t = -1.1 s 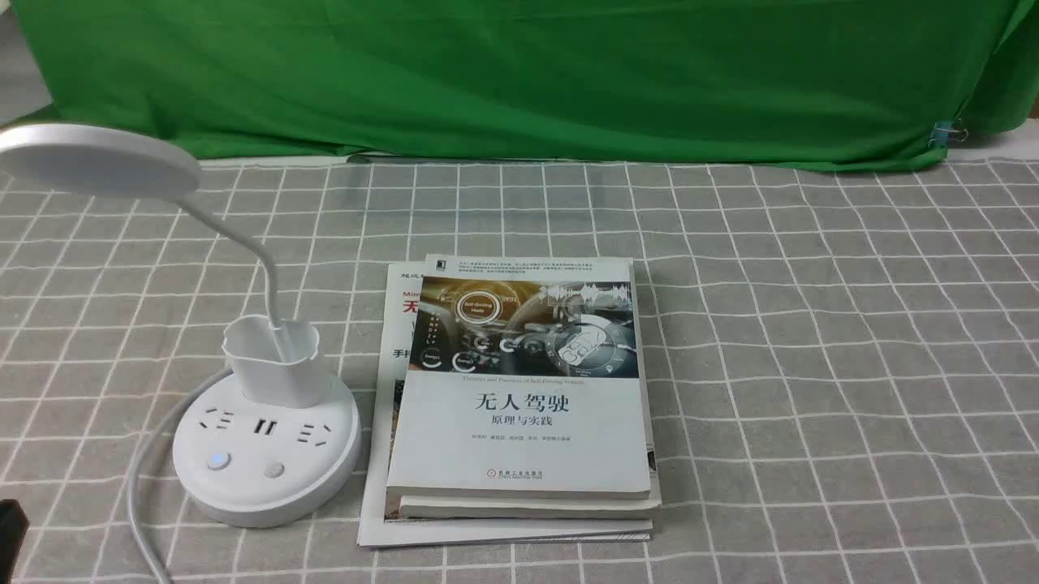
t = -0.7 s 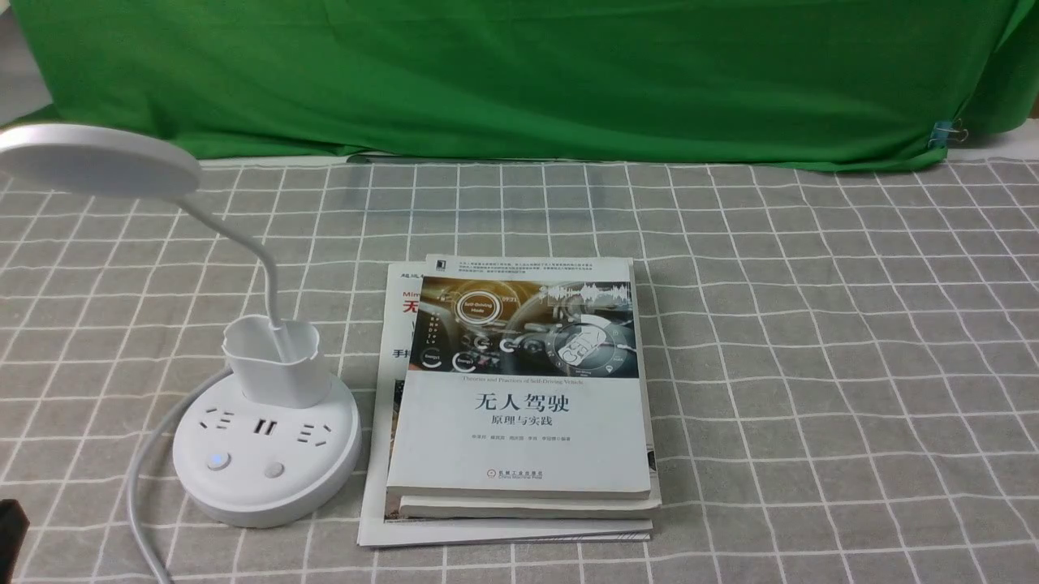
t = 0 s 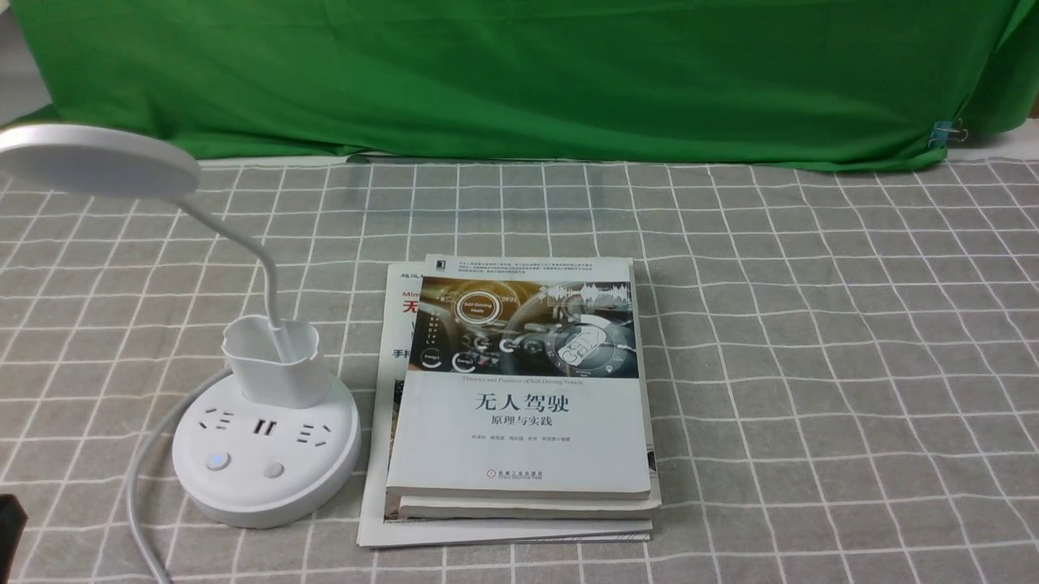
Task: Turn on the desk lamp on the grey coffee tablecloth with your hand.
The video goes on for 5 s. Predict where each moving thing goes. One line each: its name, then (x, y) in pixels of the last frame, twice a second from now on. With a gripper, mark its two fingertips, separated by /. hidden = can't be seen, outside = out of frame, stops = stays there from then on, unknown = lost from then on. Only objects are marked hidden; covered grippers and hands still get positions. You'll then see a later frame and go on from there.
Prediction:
robot's left gripper: outside outside outside (57, 330)/(58, 330) (226, 454)/(226, 453) (273, 451)/(274, 451) (278, 462)/(279, 462) (246, 436)/(247, 436) (139, 417)/(139, 418) (88, 414)/(89, 414) (85, 473)/(86, 474)

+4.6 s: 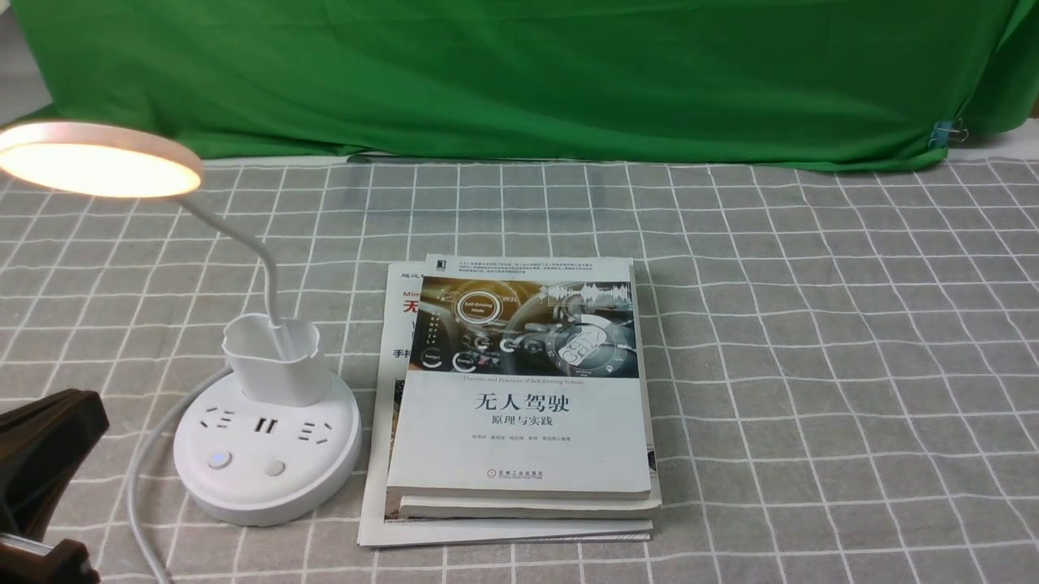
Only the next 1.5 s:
robot's left gripper: (88, 414)/(89, 414) (85, 508)/(86, 508) (102, 537)/(105, 538) (23, 521)/(27, 521)

